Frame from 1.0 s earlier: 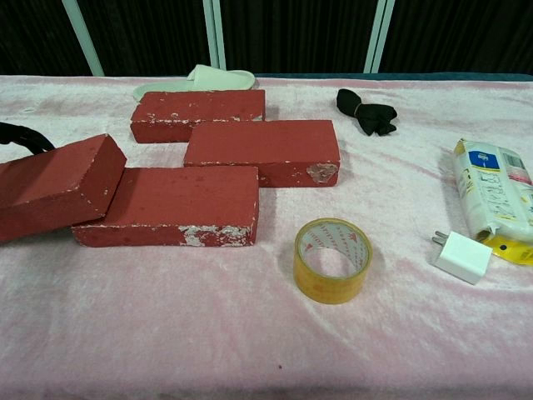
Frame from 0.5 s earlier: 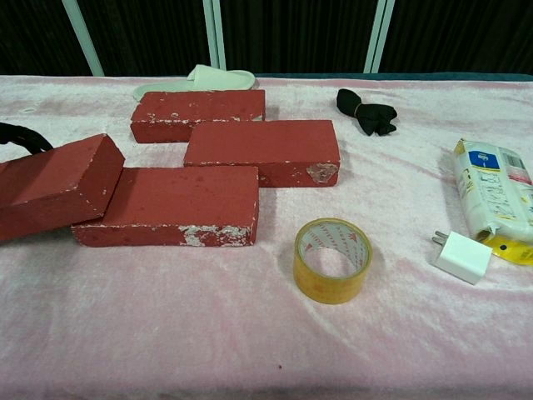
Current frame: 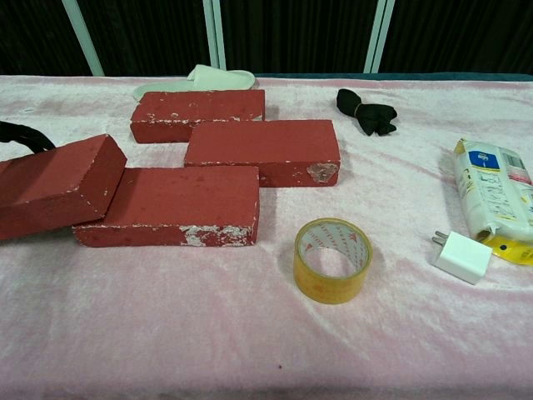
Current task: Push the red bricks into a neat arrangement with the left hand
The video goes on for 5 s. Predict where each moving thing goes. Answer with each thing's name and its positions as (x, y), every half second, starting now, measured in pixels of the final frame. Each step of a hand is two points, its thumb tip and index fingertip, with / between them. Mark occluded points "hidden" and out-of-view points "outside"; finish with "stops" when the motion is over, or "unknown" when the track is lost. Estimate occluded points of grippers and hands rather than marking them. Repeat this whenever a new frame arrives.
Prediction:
red brick: (43, 188) (38, 148) (63, 107) (89, 115) (93, 131) (99, 135) (105, 138) (108, 142) (112, 152) stops
left robot hand: (0, 211)/(59, 155) (0, 173)/(50, 113) (26, 127)/(71, 75) (69, 129)/(115, 85) (79, 144)/(124, 100) (86, 149)/(130, 105) (93, 153)/(136, 107) (97, 156)/(140, 105) (104, 159)/(145, 108) (105, 143)/(145, 88) outside

